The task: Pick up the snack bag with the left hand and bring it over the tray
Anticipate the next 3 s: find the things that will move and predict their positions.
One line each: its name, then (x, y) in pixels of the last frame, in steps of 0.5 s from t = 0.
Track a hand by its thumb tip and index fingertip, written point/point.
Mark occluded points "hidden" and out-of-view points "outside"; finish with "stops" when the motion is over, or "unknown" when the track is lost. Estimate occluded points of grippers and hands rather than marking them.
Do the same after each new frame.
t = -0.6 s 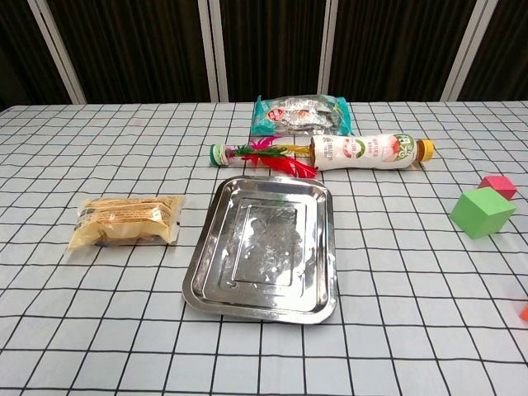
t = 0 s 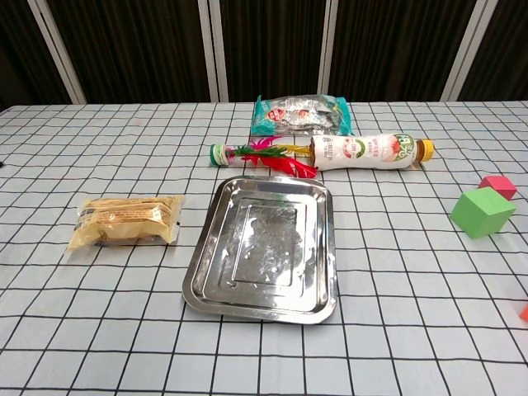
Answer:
yellow snack bag: (128, 221) (128, 221) (134, 219) (180, 175) (256, 194) (262, 227) (262, 227)
left robot hand: outside (101, 252)/(135, 167) (127, 241)/(140, 195) (173, 203)/(184, 148) (244, 218)/(269, 153) (196, 249)/(240, 157) (116, 251)/(166, 144)

